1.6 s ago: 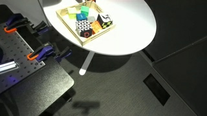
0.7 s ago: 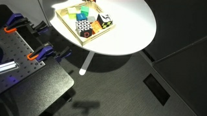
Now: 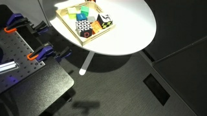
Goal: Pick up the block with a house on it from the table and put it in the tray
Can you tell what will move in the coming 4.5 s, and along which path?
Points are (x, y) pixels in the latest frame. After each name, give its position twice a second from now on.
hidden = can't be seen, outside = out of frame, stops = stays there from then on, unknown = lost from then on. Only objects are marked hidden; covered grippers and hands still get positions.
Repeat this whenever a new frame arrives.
colorful house picture block: (91, 0) (91, 0) (92, 0) (93, 0) (94, 0) (94, 0) (93, 0) (93, 2) (93, 4) (93, 4)

